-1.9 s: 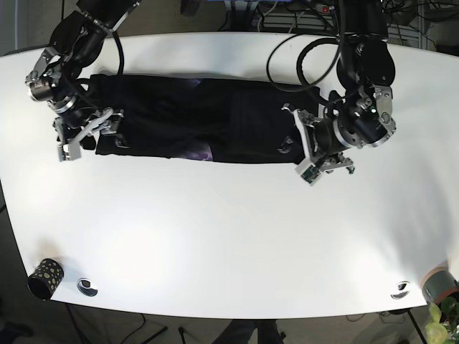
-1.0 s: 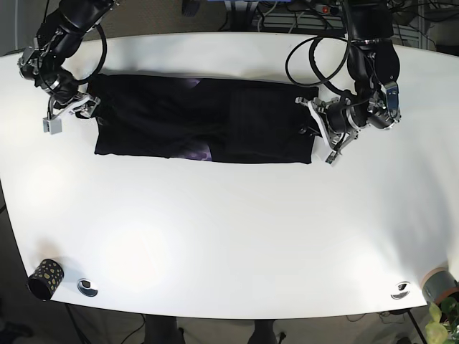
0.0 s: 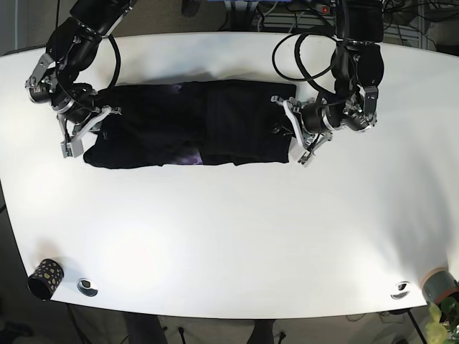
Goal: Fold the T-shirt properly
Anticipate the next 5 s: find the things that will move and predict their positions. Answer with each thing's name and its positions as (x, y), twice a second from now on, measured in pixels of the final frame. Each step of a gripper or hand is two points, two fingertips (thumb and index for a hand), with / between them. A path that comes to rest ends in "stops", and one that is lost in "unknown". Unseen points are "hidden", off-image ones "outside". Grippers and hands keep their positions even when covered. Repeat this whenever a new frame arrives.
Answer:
black T-shirt with sun print: (194, 125) (179, 135) (177, 140) (193, 138) (205, 136) (206, 136) (207, 135) (208, 134) (209, 135) (209, 135) (224, 137)
robot's left gripper: (277, 131)/(272, 128) (248, 135)/(243, 133) (241, 132)/(236, 130) (241, 133)/(236, 131) (241, 133)/(236, 131) (248, 145)/(244, 144) (312, 158)/(308, 155) (318, 161)/(314, 158) (254, 147)/(250, 142) (225, 133)/(221, 128) (251, 142)/(247, 137)
robot's right gripper: (114, 132)/(111, 132) (107, 158)/(103, 159) (136, 159)/(132, 160) (188, 155)/(185, 157) (217, 142)/(198, 154) (217, 143)/(182, 165) (221, 121)/(189, 143) (253, 100)/(232, 119) (178, 165)/(161, 175) (174, 177)/(163, 180) (157, 172)/(145, 175)

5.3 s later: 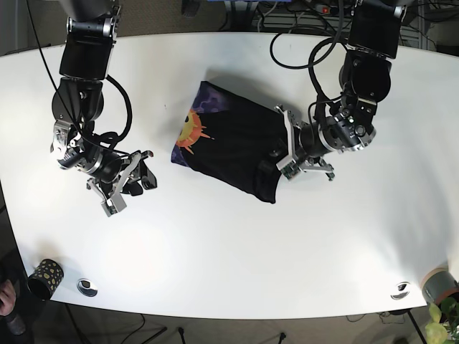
black T-shirt with sun print: (233, 139) (235, 139) (242, 137) (271, 134) (291, 133) (298, 142) (326, 147) (377, 139) (428, 130) (458, 125) (458, 125)
robot's left gripper: (273, 156)/(269, 150) (271, 162)/(267, 157) (279, 166)/(273, 161) (281, 177)/(260, 165) (280, 170)/(258, 159) (293, 146)/(272, 139) (338, 157)/(318, 150) (435, 152)/(418, 148) outside/(451, 132) outside/(444, 163) (407, 192)/(387, 183)
robot's right gripper: (151, 183)/(138, 188) (171, 178)/(158, 185) (189, 142)/(177, 151) (240, 102)/(229, 114) (224, 114)/(212, 125) (199, 128)/(186, 137) (192, 129)/(179, 138) (192, 137)/(179, 147) (187, 139)/(174, 149) (186, 146)/(173, 156) (170, 169)/(156, 179)

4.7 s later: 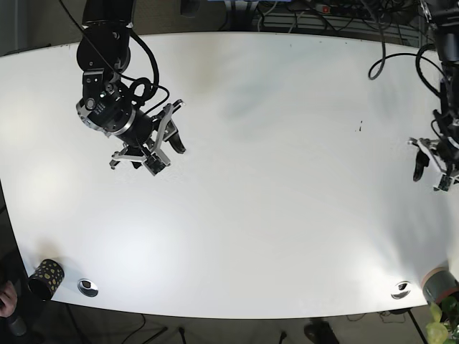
camouflage T-shirt: hidden hidden (296, 326) (281, 271) (264, 216) (259, 217) (246, 201) (236, 182) stops
hand on the left: outside outside outside outside (149, 264)/(142, 240) (169, 243)/(147, 221) (168, 188)/(142, 163) (162, 157)/(136, 128) (169, 234)/(142, 211) (183, 300)/(156, 286) (198, 325)/(173, 319)
hand on the right: outside outside outside outside outside (346, 241)/(359, 220) (343, 215)/(361, 193) (339, 207)/(362, 188) (341, 250)/(361, 232) (370, 244)/(389, 228) (416, 194)/(438, 180)
robot's left gripper: (437, 184)/(419, 175) (387, 195)/(366, 187) (341, 159)/(318, 152) (325, 93)/(301, 85) (318, 14)/(294, 6) outside outside (340, 5)/(323, 1) (346, 34)/(328, 30) (351, 60)/(333, 57) (365, 80)/(339, 80)
robot's right gripper: (179, 151)/(165, 162) (161, 175)/(146, 184) (121, 162)/(105, 166) (123, 107)/(108, 110) (128, 31)/(113, 35) outside outside outside (115, 12)/(102, 12) (111, 50)/(97, 50) (113, 63)/(94, 63)

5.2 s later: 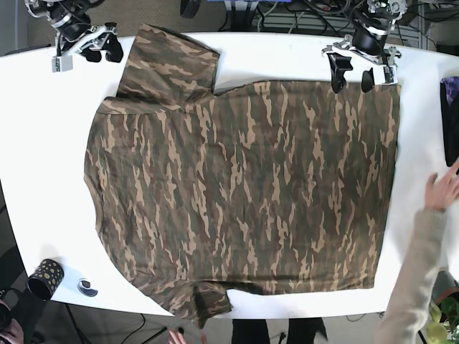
black T-shirt with sun print: (458, 125) (452, 152) hidden hidden hidden hidden hidden hidden hidden hidden hidden
camouflage T-shirt: (235, 180) (235, 180) (235, 180) (235, 180) (235, 180) (235, 180) (235, 180) (235, 181) (234, 177) (234, 173) (235, 169)
hand on the right: (435, 174)/(458, 161) (444, 180)/(457, 175) outside outside outside outside outside outside outside outside outside
robot's left gripper: (365, 87)/(340, 87) (366, 87)/(340, 87) (368, 93)/(343, 92) (390, 96)/(366, 100) (403, 82)/(385, 93) (403, 79)/(389, 91) (392, 95)/(388, 99) (395, 102)/(394, 102) (384, 88)/(383, 88) (393, 65)/(392, 65) (379, 118)/(378, 118)
robot's right gripper: (116, 61)/(98, 60) (129, 57)/(113, 55) (157, 55)/(141, 54) (154, 54)/(153, 54) (154, 58)/(154, 58) (151, 60)/(150, 60) (151, 63)/(150, 63) (148, 69)/(147, 69) (148, 56)/(147, 56) (129, 37)/(128, 37) (125, 81)/(124, 81)

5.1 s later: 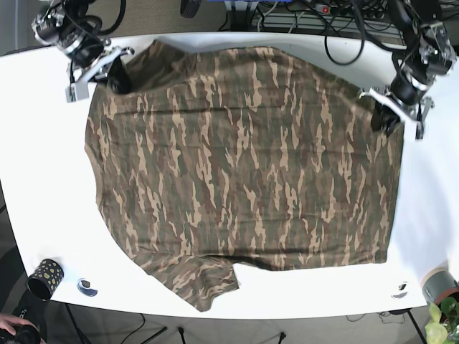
camouflage T-shirt: (235, 168) (237, 181) (238, 193) (239, 201) (239, 202) (239, 202) (239, 202) (239, 202) (238, 201) (236, 200) (234, 198)
robot's left gripper: (378, 135)/(377, 135) (382, 165)/(381, 165) (389, 186)/(388, 187) (399, 195)/(399, 196) (399, 198)/(392, 199) (410, 203)/(385, 206) (415, 168)/(389, 166) (409, 158)/(384, 156) (409, 156)/(390, 155) (400, 155)/(400, 154) (413, 145)/(413, 145)
robot's right gripper: (123, 95)/(123, 95) (124, 142)/(123, 142) (119, 175)/(118, 175) (122, 195)/(121, 195) (125, 202)/(120, 202) (111, 191)/(81, 194) (91, 137)/(66, 140) (105, 126)/(81, 128) (105, 140)/(85, 141) (98, 140)/(91, 140) (91, 128)/(84, 129)

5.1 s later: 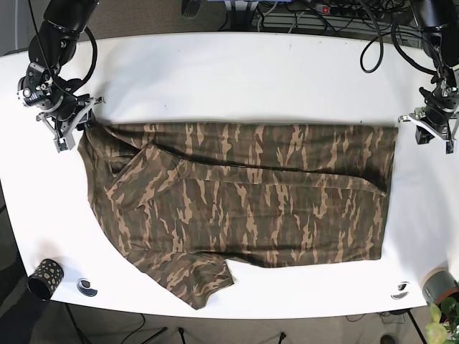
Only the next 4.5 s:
camouflage T-shirt: (233, 198) (233, 198) (233, 198) (234, 198) (235, 196) (243, 187) (247, 182) stops
robot's left gripper: (420, 147)/(420, 147) (416, 151)/(396, 149) (404, 140)/(384, 138) (397, 143)/(381, 142) (392, 144)/(391, 143) (402, 121)/(401, 121) stops
robot's right gripper: (91, 126)/(83, 127) (97, 127)/(90, 128) (97, 127)/(90, 128) (97, 127)/(90, 129) (102, 127)/(96, 128) (97, 115)/(90, 117) (111, 119)/(84, 124) (114, 133)/(87, 135) (95, 133)/(93, 133) (90, 130)/(88, 130)

